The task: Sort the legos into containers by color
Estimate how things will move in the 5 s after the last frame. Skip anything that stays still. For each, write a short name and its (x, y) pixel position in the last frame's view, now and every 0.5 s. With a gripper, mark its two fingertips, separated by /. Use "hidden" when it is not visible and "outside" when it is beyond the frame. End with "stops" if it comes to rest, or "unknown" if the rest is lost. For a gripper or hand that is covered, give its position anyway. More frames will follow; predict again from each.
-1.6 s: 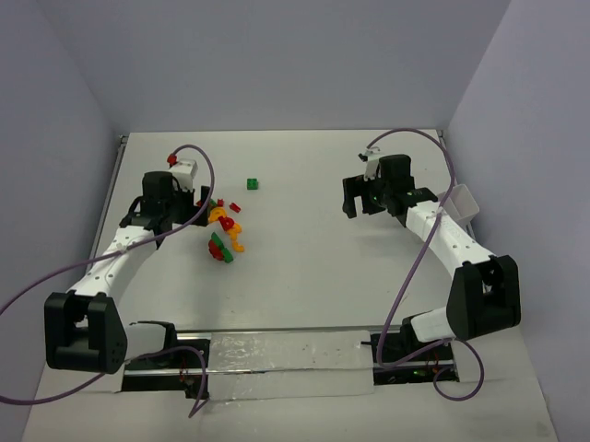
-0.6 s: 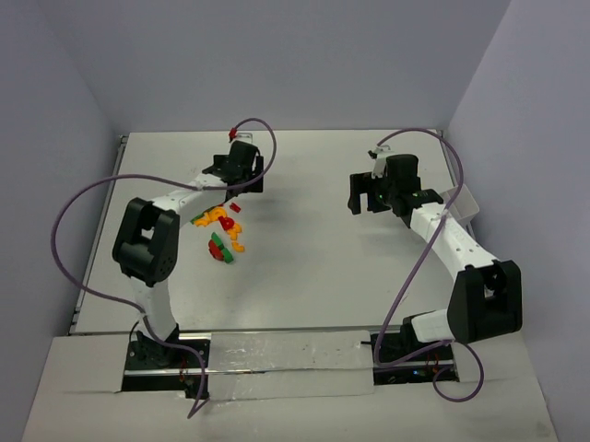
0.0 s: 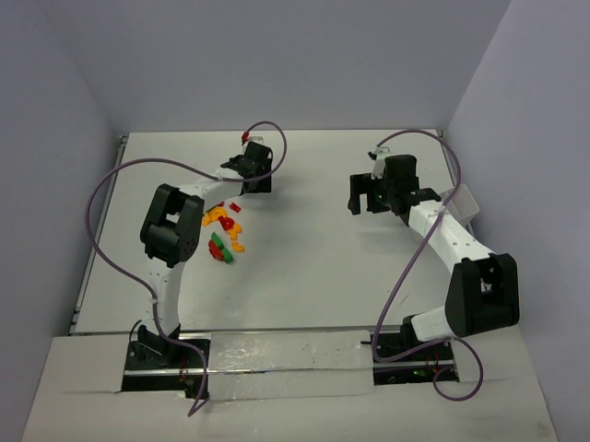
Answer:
green square lego brick: hidden hidden hidden (280, 194) (283, 220) (285, 234) (287, 236) (288, 237) (289, 239) (306, 236) (398, 196)
robot's left gripper: (241, 187)/(263, 187) (248, 186)/(264, 186) (254, 187)/(263, 187) (274, 196)/(281, 202) (279, 224)/(280, 234) (283, 232)/(282, 242) (286, 235)/(285, 244) (288, 236)/(286, 244) (289, 237)/(287, 245) (284, 226)/(286, 247) (238, 203)/(256, 213)
robot's right gripper: (350, 205)/(377, 201) (350, 206)/(377, 202) (349, 206)/(376, 202) (340, 204)/(364, 194) (326, 220)/(336, 198) (309, 235)/(312, 213) (296, 236)/(297, 225) (292, 240)/(290, 229) (290, 238)/(289, 232) (296, 240)/(298, 233) (394, 194)/(404, 189)

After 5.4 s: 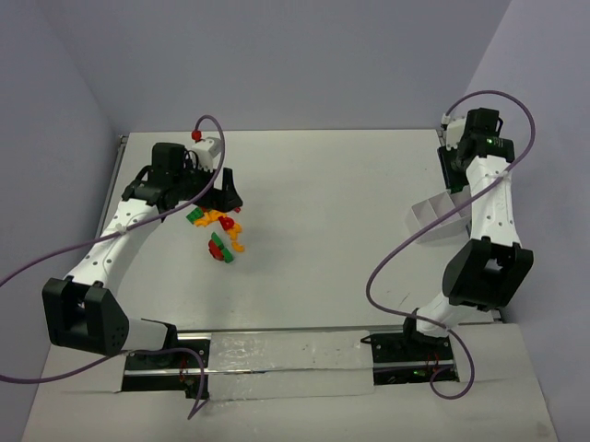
robot's left gripper: (218, 195)/(242, 202) (213, 192)/(237, 201) (207, 190)/(232, 198) (207, 191)/(231, 199) (205, 193)/(229, 202) (200, 230)/(218, 243) (200, 241)/(216, 246) (201, 230)/(221, 237) (207, 229)/(223, 239) (211, 230)/(226, 240) (212, 235)/(226, 244)
robot's right gripper: (449, 186)/(462, 184) (456, 187)/(469, 184) (456, 191)/(468, 188) (453, 194)/(468, 191) (444, 189)/(473, 182) (382, 186)/(413, 176) (367, 200)/(395, 192) (363, 201)/(391, 194) stops

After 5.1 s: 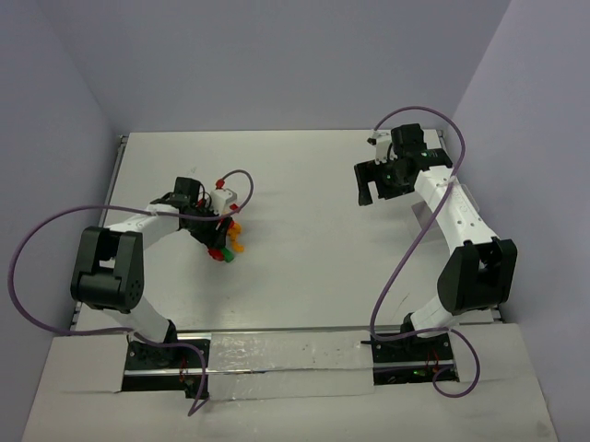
small green lego brick: (228, 255) (233, 242) (255, 227) (266, 225) (269, 225) (271, 225) (287, 210) hidden hidden hidden hidden
red rounded lego piece: (216, 252) (222, 240) (243, 227) (254, 225) (257, 225) (258, 224) (254, 235) (257, 229) stops
robot's left gripper: (213, 236)/(225, 246) (215, 230)/(227, 237) (241, 207)/(253, 214) (249, 208)/(262, 215) (251, 208)/(264, 215) (252, 207)/(265, 213) (249, 216)/(261, 224) (252, 210)/(264, 218) stops
robot's right gripper: (360, 203)/(387, 195) (335, 198)/(362, 192) (277, 214)/(294, 210) (265, 220)/(277, 219) (263, 225)/(270, 226) (266, 222)/(271, 223) (283, 207)/(289, 209) (405, 170)/(417, 168) (442, 190)/(452, 182) (455, 195)/(466, 188) (458, 197)/(470, 189)

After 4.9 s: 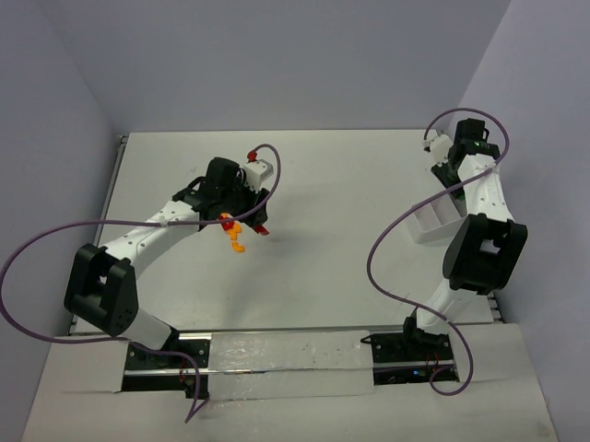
red rounded lego piece: (260, 228) (260, 228) (260, 212) (260, 191) (263, 185) (267, 187) (281, 187) (352, 191) (438, 198) (447, 206) (448, 206)
small green lego brick: hidden hidden hidden hidden hidden hidden hidden (257, 170) (258, 178) stops
robot's left gripper: (255, 210)/(267, 218) (256, 210)/(268, 218) (250, 191)/(263, 195) (243, 179)/(258, 177) (249, 176)/(264, 174) (253, 177)/(268, 174) (245, 168)/(260, 163) (248, 166)/(262, 166) (248, 171)/(263, 174) stops
robot's right gripper: (458, 197)/(468, 190) (454, 201)/(474, 187) (396, 160)/(425, 149) (298, 185)/(316, 186) (265, 184)/(283, 188) (267, 184)/(274, 185) (267, 194)/(274, 195) (363, 181)/(374, 179) (440, 199)/(452, 195) (444, 207)/(455, 202) (442, 208)/(458, 201)

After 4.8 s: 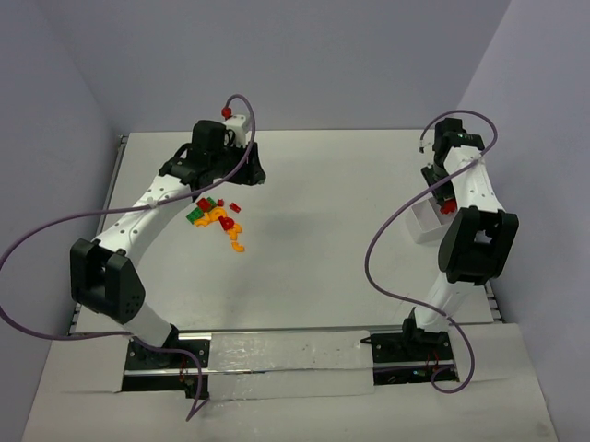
red rounded lego piece: (448, 206) hidden hidden hidden hidden hidden hidden hidden (442, 223) stops
small green lego brick: (260, 180) (265, 184) (270, 189) (269, 188) (268, 187) hidden (267, 187) hidden hidden (462, 203) (460, 209)
robot's left gripper: (251, 173)/(265, 175) (253, 175)/(266, 177) (270, 188)/(274, 182) (273, 186)/(273, 176) (273, 187)/(272, 177) (273, 188)/(273, 178) (273, 188)/(272, 178) (231, 157)/(241, 144) (222, 165)/(246, 170) (220, 168)/(244, 175) (220, 170)/(244, 177)
robot's right gripper: (444, 207)/(456, 202) (432, 199)/(458, 190) (323, 184)/(344, 166) (275, 204)/(288, 180) (271, 187)/(283, 167) (263, 194)/(275, 172) (266, 190)/(270, 181) (346, 174)/(353, 168) (457, 195)/(466, 192) (454, 201)/(462, 198) (456, 200)/(469, 196)

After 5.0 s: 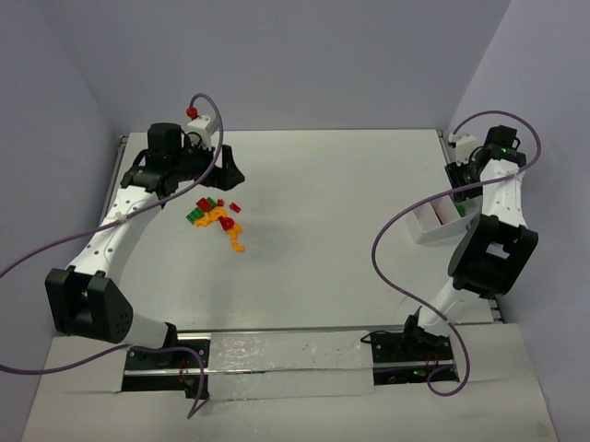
green rectangular lego brick: (195, 215) (195, 215) (195, 215) (196, 215) (197, 214) (203, 213) (236, 212) (270, 211) (297, 210) (298, 211) (303, 213)
red square lego brick: (204, 204) (204, 204) hidden hidden hidden hidden hidden hidden (293, 211) (293, 211) hidden
robot's left gripper: (220, 170)/(244, 177) (203, 174)/(228, 181) (194, 197)/(209, 203) (197, 204)/(209, 211) (198, 200)/(210, 207) (204, 200)/(211, 204) (209, 177)/(217, 183) (279, 202)/(284, 212) (285, 207)/(290, 217) stops
robot's right gripper: (456, 200)/(470, 195) (443, 188)/(474, 178) (388, 178)/(416, 165) (381, 184)/(409, 172) (379, 185)/(407, 173) (373, 188)/(399, 176) (346, 183)/(366, 177) (312, 185)/(323, 185) (297, 202)/(306, 202) (293, 209)/(301, 210) (295, 210)/(299, 210)

